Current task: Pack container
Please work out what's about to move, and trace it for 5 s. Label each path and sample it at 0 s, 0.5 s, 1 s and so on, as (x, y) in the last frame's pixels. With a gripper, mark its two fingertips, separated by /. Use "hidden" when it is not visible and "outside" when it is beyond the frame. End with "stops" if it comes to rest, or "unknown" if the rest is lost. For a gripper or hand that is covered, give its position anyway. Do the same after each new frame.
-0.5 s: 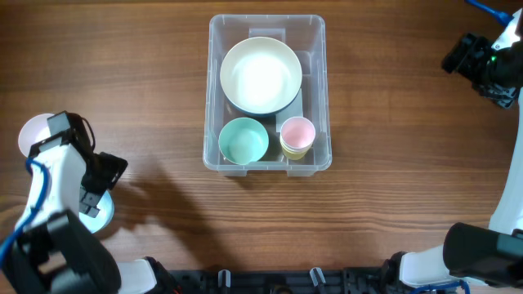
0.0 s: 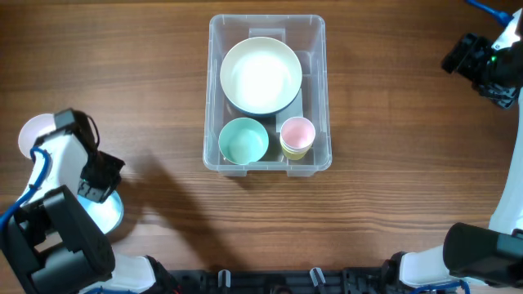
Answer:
light blue bowl: (97, 211) (169, 176) (241, 140) (241, 140) (241, 140) (241, 140) (241, 140) (241, 140) hidden hidden hidden
pale pink bowl: (45, 137) (45, 137) (45, 137) (45, 137) (52, 134) (58, 133) (62, 138) (134, 113) (218, 122) (242, 140) (242, 140)
robot's left gripper: (114, 193)/(114, 192) (236, 103)/(236, 103) (238, 122)/(262, 124) (42, 126)/(63, 103) (53, 144)/(69, 124) (45, 123)/(63, 98) (76, 129)/(86, 117) (108, 102)/(108, 102) (271, 127)/(271, 127) (248, 125)/(273, 131) (258, 124)/(274, 127)

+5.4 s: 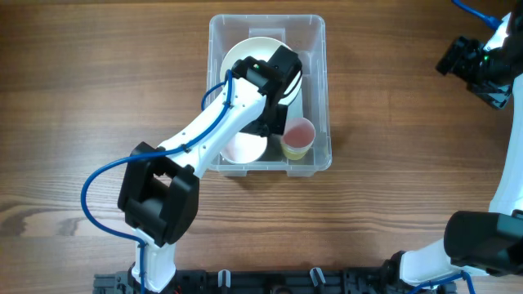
robot's left gripper: (264, 131)/(264, 131) (96, 68)/(139, 47) (120, 144)/(168, 131) (98, 140)/(144, 120) (79, 165)/(123, 139) (80, 165)/(124, 140) (80, 165)/(124, 140) (80, 165)/(124, 140) (87, 189)/(132, 166) (129, 151)/(173, 151) (138, 155)/(181, 157)
robot's right gripper: (439, 66)/(475, 88) (371, 15)/(417, 20) (389, 93)/(440, 97) (374, 114)/(419, 116) (371, 115)/(414, 117) (378, 118)/(426, 114) (380, 145)/(434, 138) (359, 157)/(405, 146) stops

